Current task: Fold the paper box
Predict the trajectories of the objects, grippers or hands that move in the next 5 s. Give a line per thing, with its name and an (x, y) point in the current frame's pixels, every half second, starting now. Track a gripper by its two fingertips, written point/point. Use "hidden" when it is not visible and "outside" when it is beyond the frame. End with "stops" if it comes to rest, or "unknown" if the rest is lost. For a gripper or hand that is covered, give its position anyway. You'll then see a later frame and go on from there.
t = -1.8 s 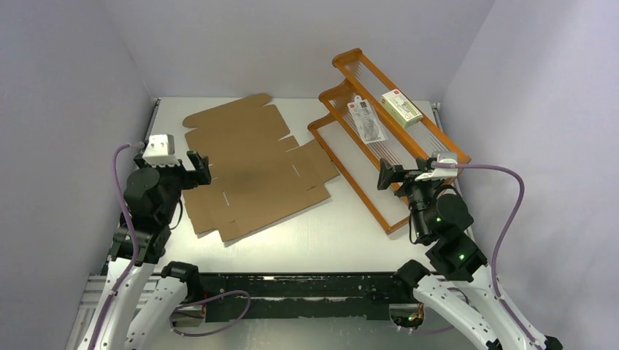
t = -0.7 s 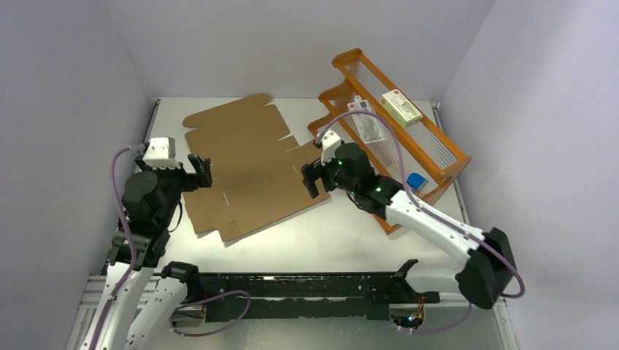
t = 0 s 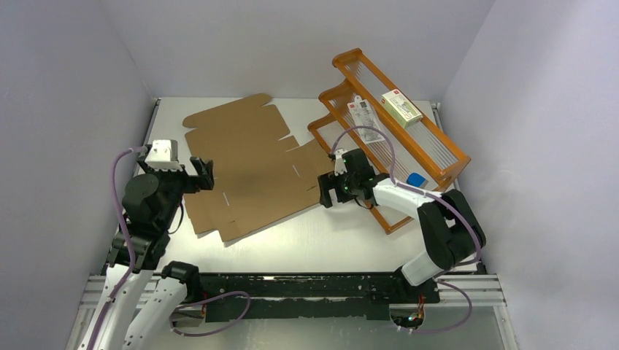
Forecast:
orange wooden tiered rack: (388, 141) (390, 139) (406, 132) (422, 126) (436, 126) stops
small white and green carton: (401, 107) (402, 106) (420, 101) (439, 96) (456, 95) stops
flat white blister pack: (366, 120) (367, 119) (387, 111) (407, 105) (424, 104) stops
small blue block: (416, 181) (418, 180) hidden hidden (445, 169) stops
robot's left gripper: (179, 159)/(211, 160) (179, 159)/(212, 160) (179, 159)/(212, 160) (180, 159)/(212, 160) (181, 159)/(213, 160) (185, 161)/(216, 160) (185, 173)/(216, 169) (185, 172)/(215, 169) (188, 172)/(218, 170) (197, 177)/(226, 176) (212, 196)/(238, 195)
robot's right gripper: (320, 202)/(342, 193) (324, 186)/(346, 181) (334, 163)/(358, 163) (351, 160)/(375, 164) (365, 159)/(388, 165) (357, 155)/(380, 161) (329, 187)/(347, 192) (318, 193)/(329, 198) (323, 195)/(326, 196) (345, 170)/(347, 171) (343, 170)/(354, 177)

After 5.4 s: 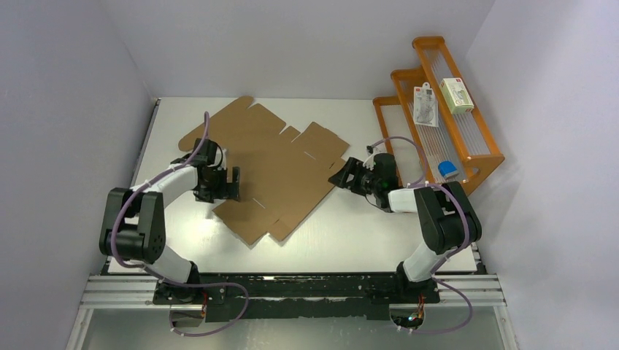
flat brown cardboard box blank: (267, 169) (269, 173) (273, 181) (275, 186) (275, 186) (275, 186) (280, 184) (293, 186) (288, 187) stops
robot's left gripper: (215, 202)/(239, 200) (236, 210)/(257, 207) (278, 235)/(298, 237) (269, 198)/(293, 202) (197, 178)/(223, 172) (185, 189)/(210, 181) (197, 207)/(220, 196) (225, 223)/(250, 215) (211, 207)/(238, 198) (221, 171)/(248, 169) (233, 157)/(257, 155)
robot's right gripper: (330, 179)/(344, 185) (327, 170)/(344, 175) (323, 152)/(342, 156) (333, 149)/(355, 152) (337, 173)/(359, 175) (336, 175)/(357, 178) (327, 160)/(347, 163) (324, 140)/(345, 141) (338, 144)/(362, 146) (354, 163)/(378, 171) (356, 182)/(379, 191)

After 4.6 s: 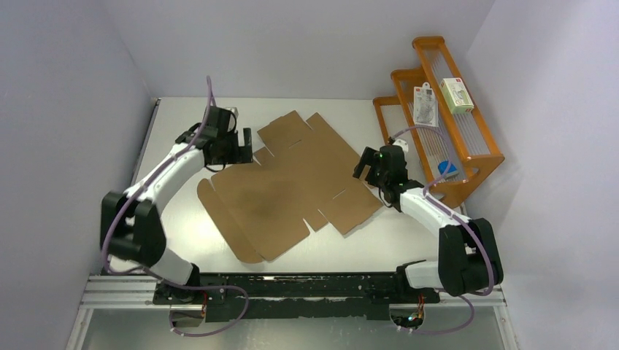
flat brown cardboard box blank: (287, 188) (287, 188) (285, 189) (286, 198) (286, 198) (286, 198) (287, 200) (296, 210) stops
robot's left gripper: (225, 162)/(252, 160) (235, 160)/(258, 158) (231, 185)/(254, 182) (225, 198)/(249, 194) (236, 143)/(259, 139) (249, 128)/(268, 125) (250, 137)/(268, 134) (246, 156)/(263, 151) (241, 148)/(258, 142) (252, 147)/(262, 143) (262, 146)/(264, 146)
robot's right gripper: (357, 168)/(380, 177) (354, 180)/(376, 189) (338, 157)/(359, 164) (330, 148)/(350, 151) (340, 140)/(359, 146) (339, 142)/(355, 149) (337, 144)/(345, 147) stops

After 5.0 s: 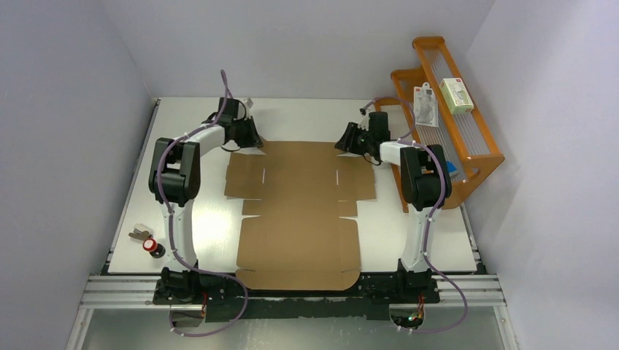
flat brown cardboard box blank: (300, 213) (301, 215) (302, 216) (303, 213) (304, 212) (305, 213) (305, 213) (305, 213) (308, 211) (311, 210) (315, 211)
robot's left gripper: (263, 146)/(264, 146) (269, 145)/(270, 145) (253, 151)/(268, 151) (251, 162)/(269, 160) (240, 161)/(262, 158) (235, 166)/(257, 161) (226, 189)/(249, 183) (221, 193)/(239, 184) (236, 185)/(238, 184) (250, 172)/(251, 172) (272, 173)/(273, 173)
robot's right gripper: (335, 146)/(343, 148) (333, 146)/(341, 147) (339, 148)/(349, 150) (344, 150)/(345, 150) (335, 141)/(336, 141) (333, 145)/(344, 144) (322, 170)/(339, 168) (301, 186)/(315, 181) (295, 187)/(309, 184) (295, 184)/(309, 182) (294, 181)/(308, 180)

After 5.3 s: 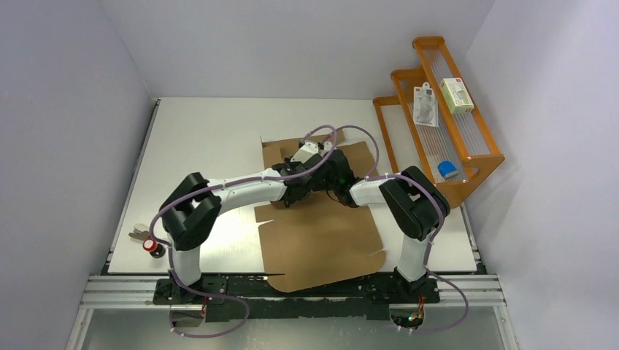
flat brown cardboard box blank: (318, 212) (320, 213) (319, 214) (315, 211) (303, 204) (298, 200) (295, 197) stops
robot's left gripper: (285, 178)/(285, 178) (276, 175)/(279, 176) (247, 174)/(269, 176) (241, 211)/(265, 207) (242, 206)/(263, 198) (231, 178)/(251, 169) (250, 161)/(273, 158) (270, 176)/(291, 176) stops
robot's right gripper: (293, 181)/(307, 180) (294, 182)/(308, 181) (299, 181)/(315, 178) (302, 193)/(318, 190) (287, 191)/(302, 188) (287, 179)/(304, 175) (336, 143)/(355, 145) (344, 150)/(361, 152) (347, 152)/(354, 153) (350, 153)/(351, 153) (349, 152)/(349, 152)

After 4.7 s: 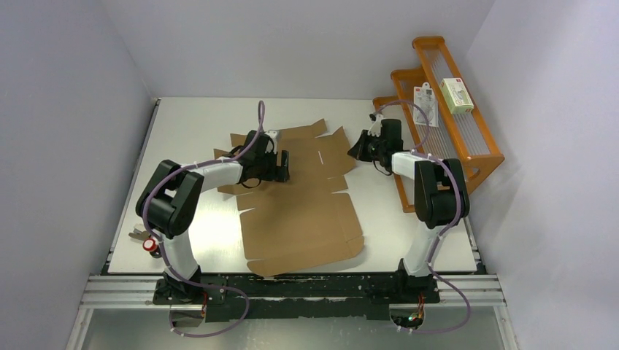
robot's right gripper: (350, 153)/(350, 153) (344, 151)/(344, 151) (326, 153)/(326, 153) (318, 155)/(318, 155) (327, 157)/(329, 155) (318, 154)/(332, 146) (348, 172)/(369, 171) (340, 187)/(357, 191) (338, 191)/(352, 194) (333, 185)/(336, 185) (328, 188)/(332, 187)

